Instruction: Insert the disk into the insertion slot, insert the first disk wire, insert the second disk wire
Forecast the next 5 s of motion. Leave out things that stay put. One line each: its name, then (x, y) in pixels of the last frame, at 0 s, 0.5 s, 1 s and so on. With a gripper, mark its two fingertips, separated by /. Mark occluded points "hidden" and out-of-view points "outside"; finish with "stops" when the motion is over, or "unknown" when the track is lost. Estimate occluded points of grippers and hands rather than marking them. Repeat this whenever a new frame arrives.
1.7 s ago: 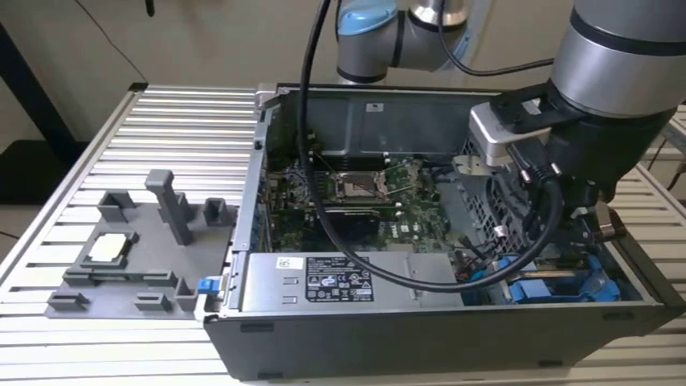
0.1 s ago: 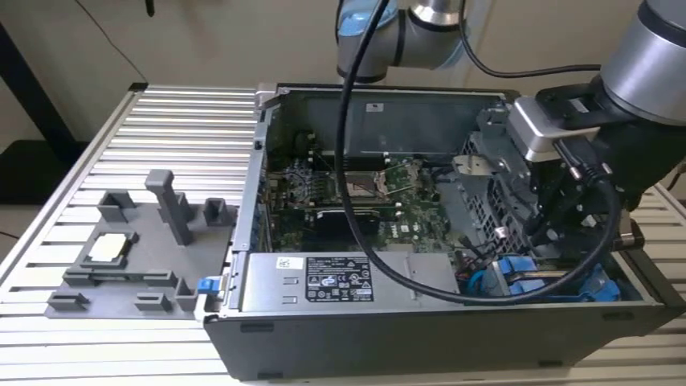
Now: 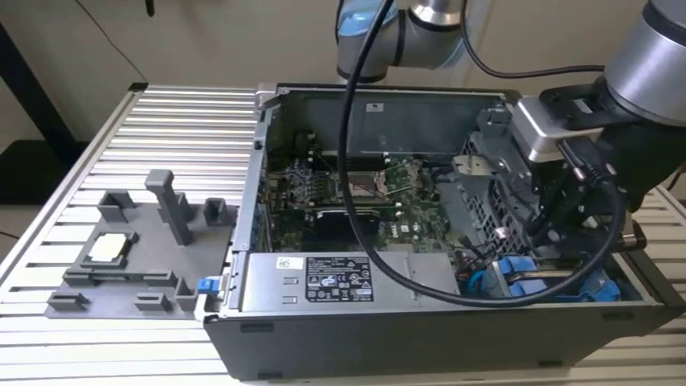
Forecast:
black disk cable: (513, 209) (520, 211) (525, 213) (530, 213) stops
gripper: (537, 234)/(540, 238) (543, 238)/(546, 243) (551, 245)/(553, 249) (554, 247)/(557, 252) (551, 242)/(554, 247) (552, 243)/(554, 248) (551, 243)/(553, 248) (548, 240)/(550, 245) (550, 243)/(552, 248) (553, 247)/(555, 252) (552, 250)/(554, 255)

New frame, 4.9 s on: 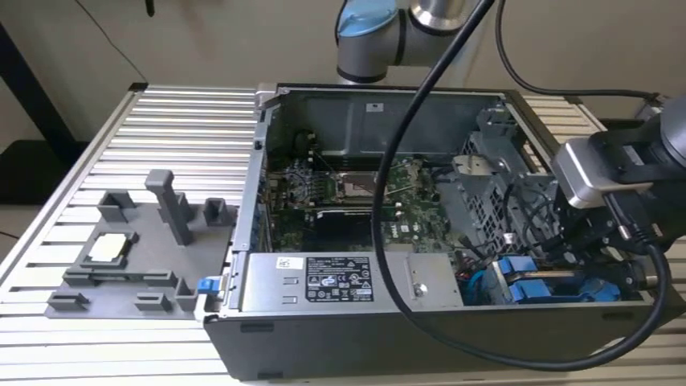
gripper: (552, 249)/(554, 254) (551, 249)/(553, 254) (550, 248)/(552, 253) (550, 248)/(552, 254) (551, 249)/(553, 254) (550, 251)/(552, 256) (549, 252)/(552, 257) (549, 252)/(552, 258) (550, 247)/(555, 259) (559, 237)/(564, 249) (569, 225)/(575, 238)

